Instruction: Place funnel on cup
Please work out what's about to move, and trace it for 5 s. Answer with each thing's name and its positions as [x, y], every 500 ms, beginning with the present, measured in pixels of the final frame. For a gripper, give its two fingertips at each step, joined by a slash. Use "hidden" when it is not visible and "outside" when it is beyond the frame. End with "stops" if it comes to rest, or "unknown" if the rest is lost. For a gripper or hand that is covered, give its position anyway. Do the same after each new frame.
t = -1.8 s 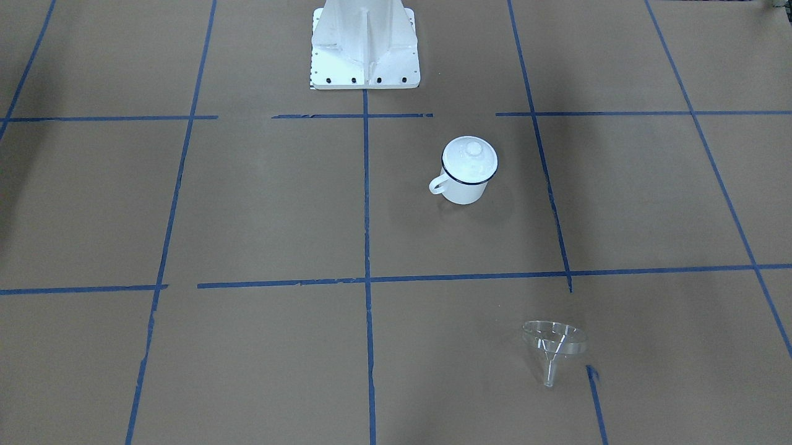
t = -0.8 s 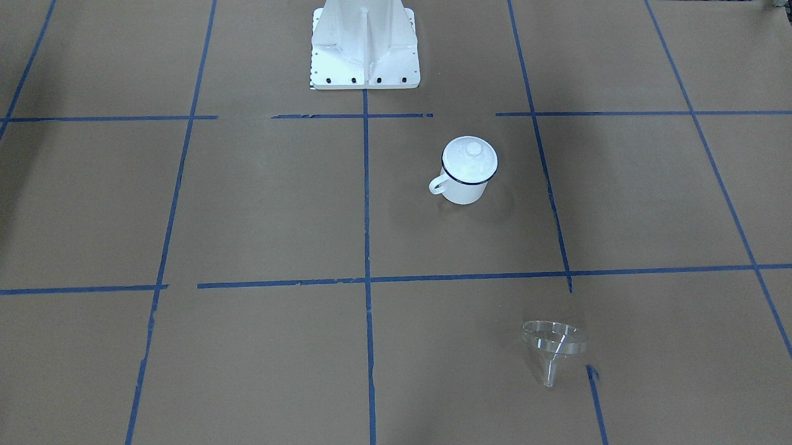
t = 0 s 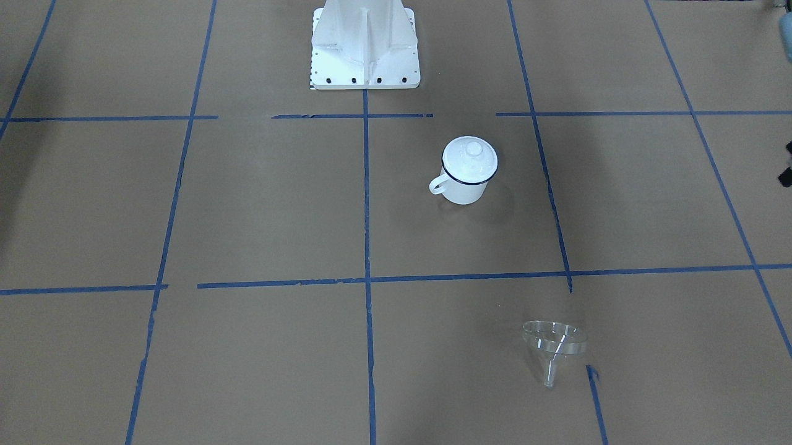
white round lid with knob: [469, 157] [469, 157] [469, 157] [469, 157] [469, 158] [469, 159] [474, 156] [503, 138] [531, 120] [536, 130] [531, 141]
robot's left gripper: outside/[784, 184] [644, 183]/[601, 180] [528, 161]/[487, 167] [496, 154]/[455, 163] [492, 153]/[453, 161] [486, 151]/[451, 158] [481, 153]/[460, 157] [482, 145]/[466, 148] [532, 112]/[514, 112] [551, 122]/[535, 121] [537, 141]/[523, 141]

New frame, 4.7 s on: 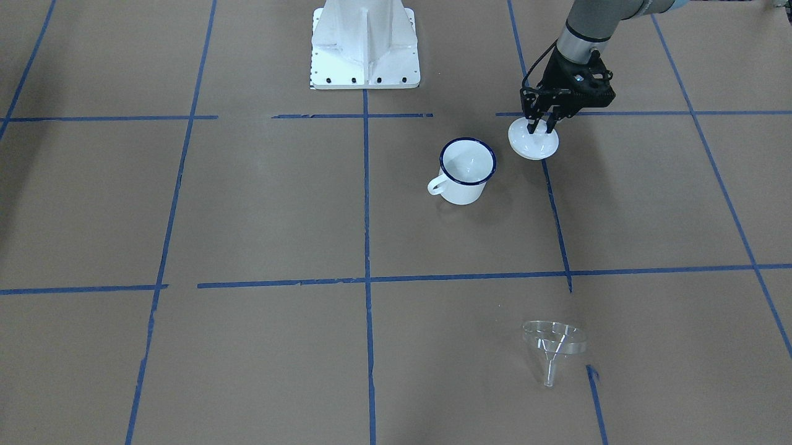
clear funnel: [552, 345] [552, 345] [552, 345] [552, 345] [552, 345] [552, 345] [552, 345] [552, 345] [548, 337] [530, 307] [514, 275]
robot's left gripper: [544, 133]/[529, 133] [535, 142]/[521, 142] [537, 141]/[516, 141] [542, 141]/[503, 140] [549, 175]/[522, 186] [549, 258]/[548, 281] [560, 313]/[566, 340] [564, 332]/[574, 360] [564, 350]/[567, 361] [552, 350]/[552, 351] [518, 285]/[518, 286]

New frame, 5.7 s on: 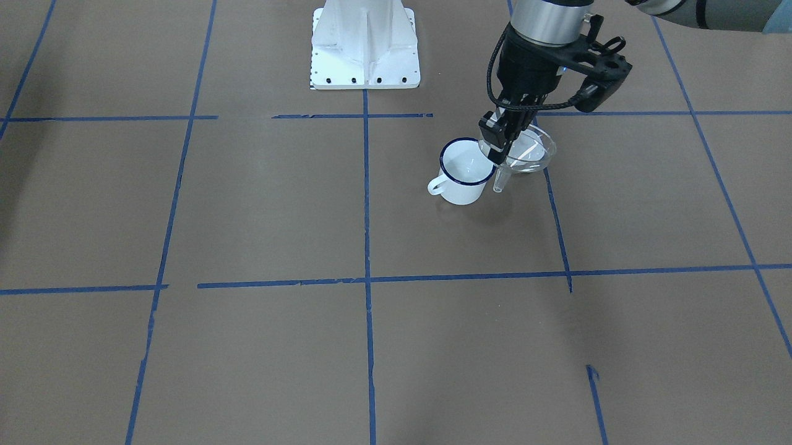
clear funnel: [516, 152] [497, 149] [479, 148] [470, 150] [469, 156] stops
robot's left gripper: [498, 162]/[496, 163] [471, 153]/[469, 154] [446, 147]/[444, 148] [444, 155]/[443, 155] [443, 166]/[442, 167] [447, 166]/[440, 170] [498, 158]/[456, 166] [642, 179]/[595, 173] outside/[743, 152] outside/[787, 133] outside/[788, 133]

